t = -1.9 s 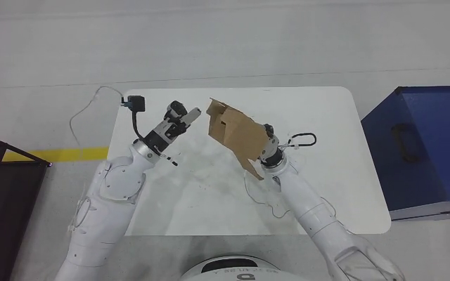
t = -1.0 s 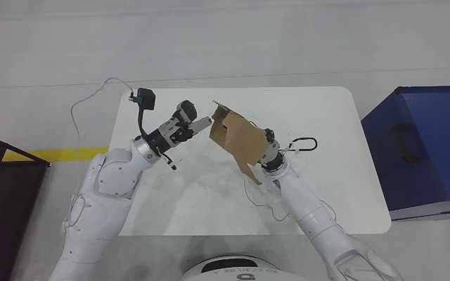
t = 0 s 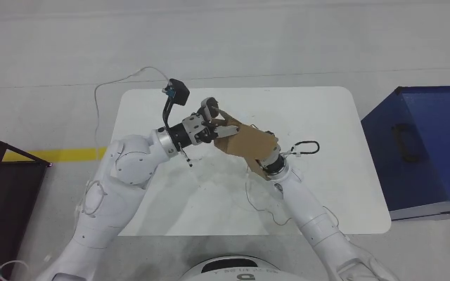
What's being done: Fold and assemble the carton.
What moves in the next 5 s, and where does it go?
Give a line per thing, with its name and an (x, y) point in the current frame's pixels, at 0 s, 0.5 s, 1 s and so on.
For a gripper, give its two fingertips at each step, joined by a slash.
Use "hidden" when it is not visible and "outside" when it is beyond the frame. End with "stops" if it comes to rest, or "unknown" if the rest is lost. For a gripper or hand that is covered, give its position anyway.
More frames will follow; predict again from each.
brown cardboard carton: (246, 143) (246, 144) (245, 145) (243, 146) (239, 147) (236, 147) (237, 151) (239, 156) (239, 159) (244, 157) (244, 155)
robot's left gripper: (217, 103)/(239, 128) (196, 94)/(216, 114) (208, 101)/(234, 130) (208, 101)/(234, 129) (165, 96)/(186, 108) (197, 107)/(218, 132) (192, 102)/(214, 128) (182, 107)/(193, 110) (213, 109)/(227, 125) (210, 113)/(224, 133) (210, 113)/(226, 137)
robot's right gripper: (250, 126)/(249, 126) (255, 125)/(255, 126) (252, 128)/(252, 128) (252, 129)/(252, 130) (252, 128)/(251, 128) (245, 130)/(245, 131) (242, 132)/(241, 132) (247, 141)/(247, 142) (247, 142)/(247, 142) (246, 135)/(245, 136) (247, 132)/(247, 132)

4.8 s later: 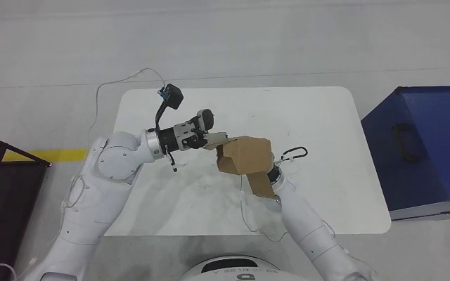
brown cardboard carton: (245, 157) (244, 152) (243, 148) (244, 149) (241, 149) (239, 147) (236, 149) (237, 159) (222, 167) (215, 161) (214, 159)
robot's left gripper: (212, 116)/(227, 139) (208, 112)/(224, 134) (209, 112)/(226, 135) (210, 113)/(229, 138) (210, 112)/(232, 140) (207, 110)/(228, 135) (181, 107)/(199, 124) (158, 111)/(176, 121) stops
robot's right gripper: (245, 134)/(245, 134) (249, 130)/(248, 130) (247, 129)/(246, 129) (249, 129)/(249, 129) (245, 130)/(245, 130) (244, 128)/(243, 128) (234, 130)/(233, 130) (228, 144)/(228, 144) (221, 136)/(231, 156) (242, 108)/(243, 152) (240, 117)/(243, 159)

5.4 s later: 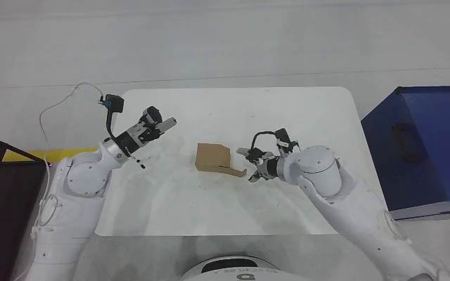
brown cardboard carton: (214, 159) (214, 159) (214, 156) (224, 146) (226, 157) (224, 178) (229, 183) (229, 183) (229, 183) (227, 175) (224, 140)
robot's left gripper: (158, 111)/(176, 121) (158, 111)/(176, 121) (158, 111)/(176, 121) (158, 111)/(176, 121) (158, 111)/(176, 121) (158, 111)/(176, 121) (158, 111)/(176, 121) (195, 147)/(211, 169) (214, 154)/(229, 186) (219, 162)/(221, 164) (212, 135)/(212, 135)
robot's right gripper: (237, 147)/(252, 175) (236, 159)/(247, 179) (241, 166)/(241, 167) (254, 119)/(254, 120) (240, 137)/(240, 137) (238, 146)/(256, 149) (236, 135)/(266, 146) (241, 142)/(268, 155) (247, 143)/(272, 157) (249, 143)/(274, 157) (250, 139)/(275, 155)

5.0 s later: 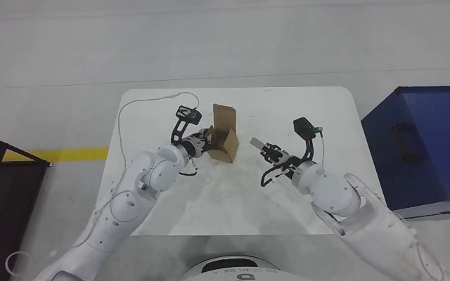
brown cardboard carton: (224, 140) (222, 140) (220, 140) (218, 140) (214, 139) (223, 136) (234, 138) (239, 143) stops
robot's left gripper: (212, 135)/(212, 135) (194, 133)/(219, 133) (154, 130)/(172, 116) (155, 130)/(172, 116) (155, 130)/(172, 116) (155, 130)/(172, 116) (155, 130)/(172, 116) (155, 130)/(175, 119) (195, 137)/(226, 143) (188, 139)/(221, 145) (196, 144)/(227, 149)
robot's right gripper: (250, 139)/(275, 155) (238, 141)/(260, 152) (230, 140)/(250, 148) (222, 143)/(240, 148) (222, 144)/(225, 144) (233, 138)/(233, 138) (246, 142)/(246, 142) (247, 135)/(260, 142) (248, 134)/(264, 148) (244, 135)/(265, 154) (229, 140)/(252, 155)

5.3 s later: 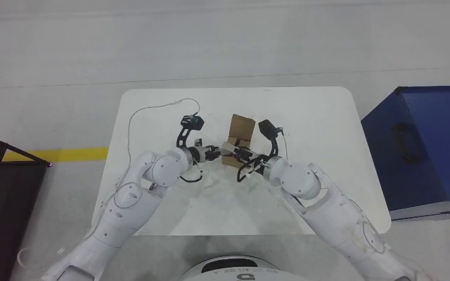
brown cardboard carton: (238, 145) (231, 143) (231, 142) (230, 143) stops
robot's left gripper: (200, 145)/(231, 150) (213, 145)/(222, 147) (219, 144)/(220, 144) (195, 137)/(223, 151) (188, 145)/(215, 165) (190, 143)/(220, 160) (181, 136)/(213, 151) (175, 136)/(207, 149) (179, 140)/(207, 156) (194, 136)/(221, 156) (198, 136)/(225, 154)
robot's right gripper: (222, 144)/(245, 157) (220, 146)/(243, 159) (230, 137)/(250, 152) (251, 109)/(265, 129) (240, 70)/(257, 97) (214, 86)/(234, 115) (216, 116)/(238, 143) (225, 130)/(245, 144) (231, 141)/(246, 151) (228, 138)/(245, 150) (229, 140)/(240, 149)

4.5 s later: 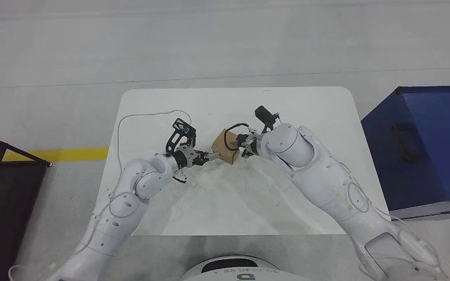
brown cardboard carton: (227, 147) (228, 146) (227, 146) (226, 145) (227, 145) (226, 145) (220, 147) (216, 150) (214, 152) (217, 151) (222, 149)
robot's left gripper: (194, 136)/(221, 156) (198, 136)/(225, 154) (195, 135)/(223, 152) (197, 137)/(224, 156) (190, 136)/(218, 152) (186, 133)/(215, 148) (186, 131)/(215, 147) (180, 132)/(209, 145) (184, 132)/(211, 147) (163, 131)/(195, 146) (184, 126)/(214, 145)
robot's right gripper: (228, 138)/(245, 150) (229, 140)/(240, 149) (228, 142)/(238, 149) (227, 143)/(237, 150) (227, 144)/(237, 152) (237, 125)/(249, 138) (236, 123)/(248, 135) (225, 140)/(232, 146) (233, 144)/(238, 150) (235, 139)/(240, 144) (232, 142)/(237, 148)

